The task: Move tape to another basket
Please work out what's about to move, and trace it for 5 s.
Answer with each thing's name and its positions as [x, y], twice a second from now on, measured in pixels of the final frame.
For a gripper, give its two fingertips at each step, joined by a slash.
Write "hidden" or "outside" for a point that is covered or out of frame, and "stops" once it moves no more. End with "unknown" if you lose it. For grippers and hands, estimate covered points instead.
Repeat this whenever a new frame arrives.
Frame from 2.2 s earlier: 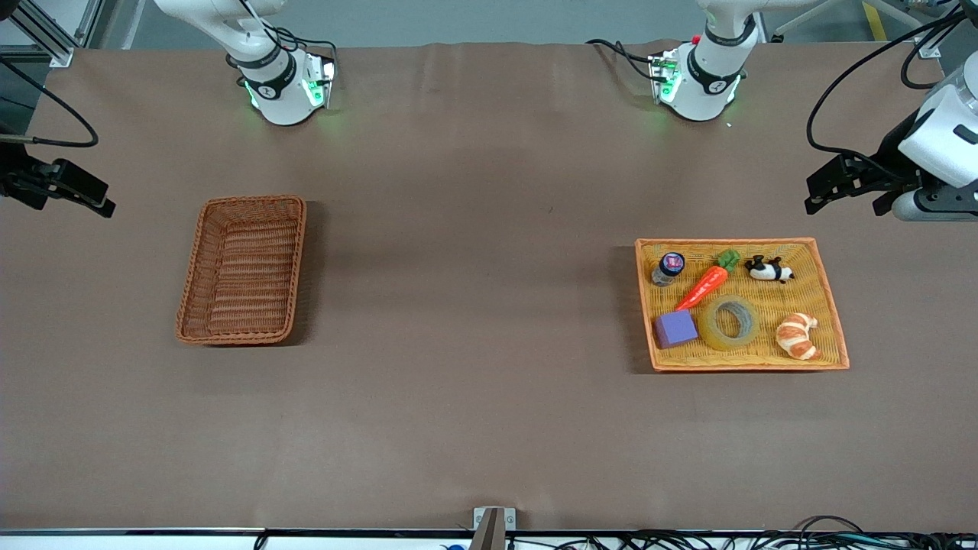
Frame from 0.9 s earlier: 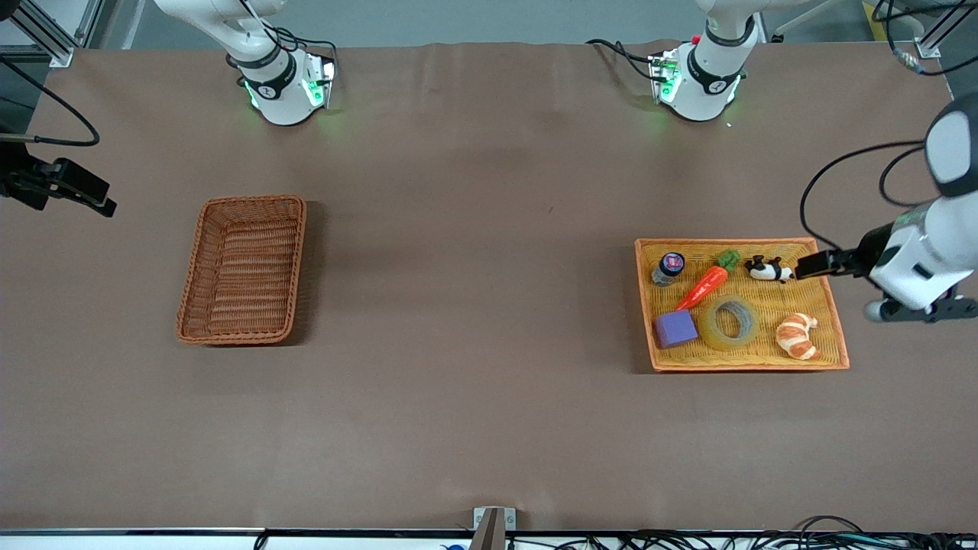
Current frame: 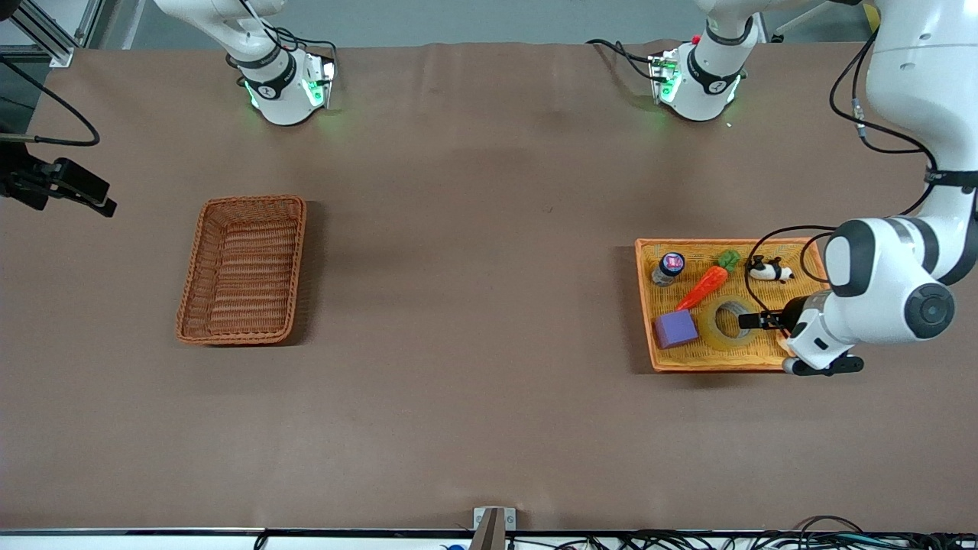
yellow tape roll: [727, 322] [727, 322] [726, 322] [662, 312] [598, 301] [533, 292] [458, 285] [422, 282] [423, 287] stops
robot's left gripper: [742, 322]/[782, 319] [730, 320]/[765, 318] [743, 318]/[756, 317] [770, 320]/[779, 319] [687, 309]/[698, 311] [540, 292]/[550, 293] [453, 280]/[463, 280] [435, 278]/[444, 278] [426, 280]/[445, 280] [463, 292]/[508, 289] [597, 303]/[651, 300]
robot's right gripper: [47, 204]/[110, 211] [47, 205]/[110, 211] [47, 205]/[110, 211] [47, 205]/[110, 211] [45, 205]/[109, 211] [44, 204]/[106, 211] [41, 204]/[104, 211] [40, 204]/[103, 211] [40, 206]/[103, 212] [46, 213]/[108, 218] [177, 261]/[231, 262]

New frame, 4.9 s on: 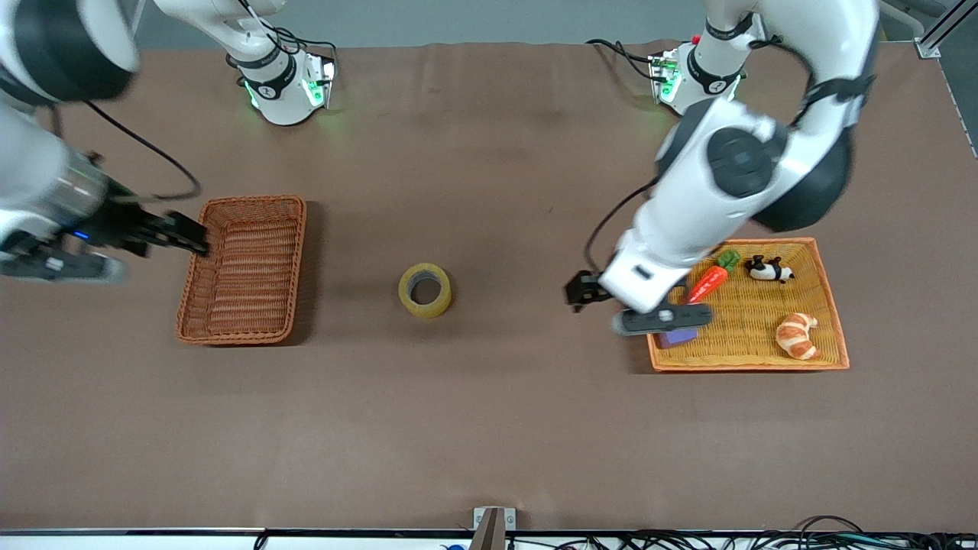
yellow tape roll: [425, 290] [425, 290] [425, 290] [425, 290] [424, 291] [419, 296] [356, 298] [256, 280] [225, 281] [255, 266] [255, 266]
robot's left gripper: [579, 306]/[632, 302] [689, 289]/[747, 290] [734, 252]/[793, 252] [790, 224]/[850, 228] [787, 225]/[847, 228] [780, 232]/[841, 233] [777, 233]/[838, 235] [778, 233]/[839, 235] [780, 231]/[842, 233] [777, 225]/[839, 228] [780, 221]/[842, 223]
robot's right gripper: [152, 252]/[208, 253] [297, 277]/[343, 278] [365, 277]/[407, 279] [381, 287]/[421, 287] [391, 292]/[421, 291] [396, 298]/[405, 299] [325, 298]/[336, 300] [221, 283]/[233, 284] [193, 289]/[204, 288] [228, 273]/[238, 272] [228, 273]/[238, 272]

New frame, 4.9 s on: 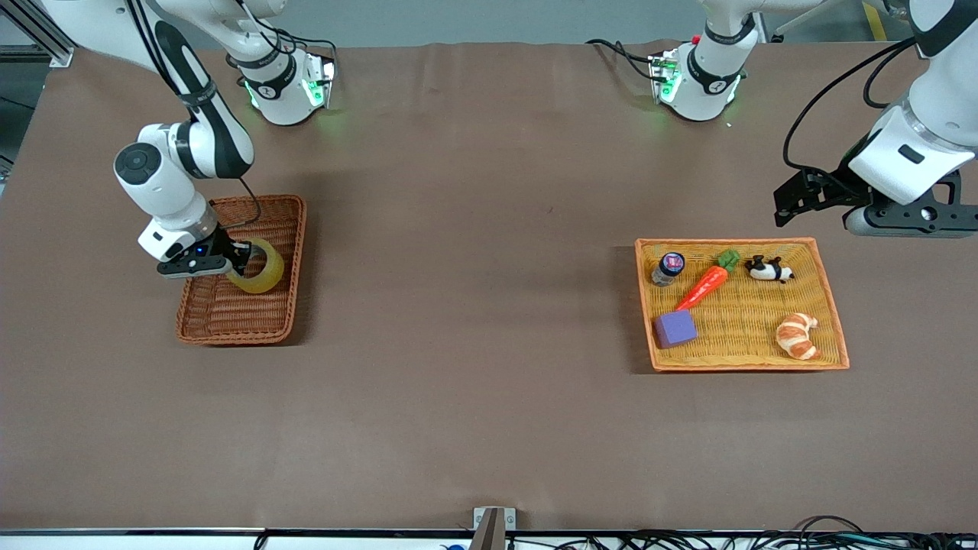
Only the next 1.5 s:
robot's right gripper: [229, 273]/[239, 272] [212, 276]/[240, 272] [159, 275]/[207, 275] [74, 227]/[133, 230]

